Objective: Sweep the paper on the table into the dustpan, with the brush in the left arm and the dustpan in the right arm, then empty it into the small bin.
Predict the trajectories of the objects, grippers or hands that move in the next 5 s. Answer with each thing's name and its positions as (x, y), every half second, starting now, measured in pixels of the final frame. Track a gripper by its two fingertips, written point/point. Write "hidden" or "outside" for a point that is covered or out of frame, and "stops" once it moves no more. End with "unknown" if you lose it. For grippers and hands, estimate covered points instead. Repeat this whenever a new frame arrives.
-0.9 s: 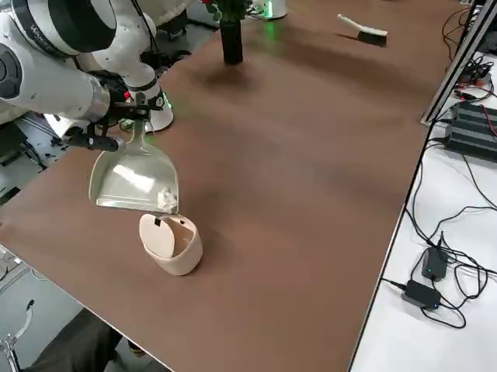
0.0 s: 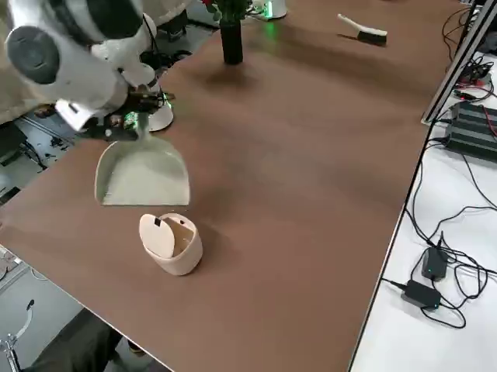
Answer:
pale gray-green dustpan: (143, 168) (202, 144) (261, 121) (309, 102) (313, 102) (309, 108) (299, 119) (289, 130) (284, 138) (280, 147) (275, 155)
robot's right gripper: (140, 109)/(151, 110) (182, 88)/(194, 86) (233, 76)/(243, 72) (261, 72)/(266, 65) (270, 88)/(269, 81) (272, 115)/(265, 108) (280, 130)/(272, 125) (279, 146)/(269, 143) (272, 161)/(263, 159) (268, 175)/(259, 174) (269, 177)/(260, 175)

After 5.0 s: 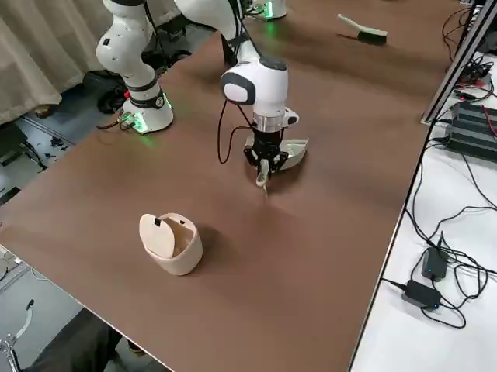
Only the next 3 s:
robot's right gripper: (269, 177)/(260, 175) (277, 177)/(258, 173) (292, 159)/(265, 149) (306, 120)/(282, 103) (303, 105)/(287, 84) (294, 95)/(300, 76) (290, 88)/(303, 68)

